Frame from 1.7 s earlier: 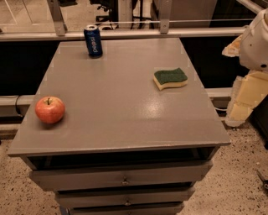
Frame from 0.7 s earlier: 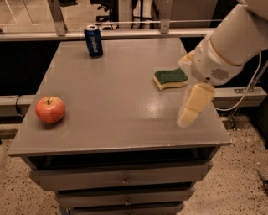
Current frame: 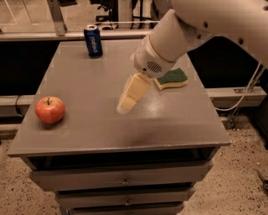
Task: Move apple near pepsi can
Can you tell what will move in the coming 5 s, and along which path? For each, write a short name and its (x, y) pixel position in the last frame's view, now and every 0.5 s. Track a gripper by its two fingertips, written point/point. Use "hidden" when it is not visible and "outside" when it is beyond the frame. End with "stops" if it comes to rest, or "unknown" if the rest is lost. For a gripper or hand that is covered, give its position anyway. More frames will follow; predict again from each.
red apple: (50, 110) (50, 110) (50, 110) (50, 110) (50, 110) (50, 110) (50, 110) (50, 110) (52, 106) (64, 94) (75, 86)
robot gripper: (121, 111)/(131, 57) (118, 111)/(128, 58) (99, 112)/(109, 61) (75, 115)/(85, 66) (58, 118)/(67, 73) (48, 126)/(57, 79) (45, 128)/(53, 85) (43, 125)/(48, 93) (44, 118)/(48, 93) (56, 106)/(60, 83) (67, 98)/(71, 75)

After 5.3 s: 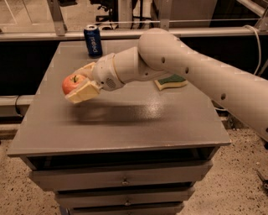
red apple: (75, 86) (99, 73) (116, 61) (117, 54) (114, 47) (113, 42) (113, 41) (110, 45) (109, 47) stops
robot gripper: (68, 98)/(72, 75) (91, 84)/(97, 62) (108, 71)/(115, 50) (110, 63)/(115, 44) (109, 56)/(113, 39) (108, 50)/(112, 33) (107, 49)/(112, 32) (104, 52)/(110, 36) (103, 55)/(109, 37) (103, 56)/(112, 34) (107, 54)/(119, 25)

